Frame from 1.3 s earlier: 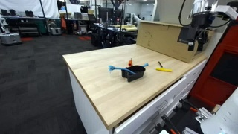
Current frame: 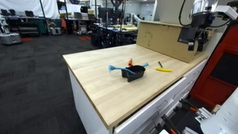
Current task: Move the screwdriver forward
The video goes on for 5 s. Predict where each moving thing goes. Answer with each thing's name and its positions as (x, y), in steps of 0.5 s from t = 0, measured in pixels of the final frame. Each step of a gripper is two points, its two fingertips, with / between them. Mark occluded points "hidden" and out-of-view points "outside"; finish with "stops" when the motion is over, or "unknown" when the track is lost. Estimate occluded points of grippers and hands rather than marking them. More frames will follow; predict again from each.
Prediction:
gripper: (199, 51)/(191, 51) (199, 51)/(191, 51) (189, 49)/(180, 46) (166, 44)/(155, 39) (152, 43)/(140, 39) (150, 43)/(138, 39) (141, 48)/(131, 44) (138, 54)/(129, 51) (137, 57)/(128, 54) (134, 61)/(126, 57) (135, 64)/(129, 62)

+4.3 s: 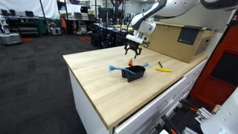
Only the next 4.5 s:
orange-handled screwdriver: (131, 63) (131, 63) (132, 63) (133, 60) (135, 56) (143, 60) (150, 63) (154, 66) (152, 67) (150, 68)
gripper: (135, 58)/(126, 55) (135, 63)/(127, 60) (134, 63)/(131, 62) (134, 62)/(131, 61) (135, 55)/(132, 54) (146, 56)/(143, 55) (154, 63)/(150, 62) (157, 67)/(154, 66) (152, 67)/(149, 66) (152, 69)/(148, 67)

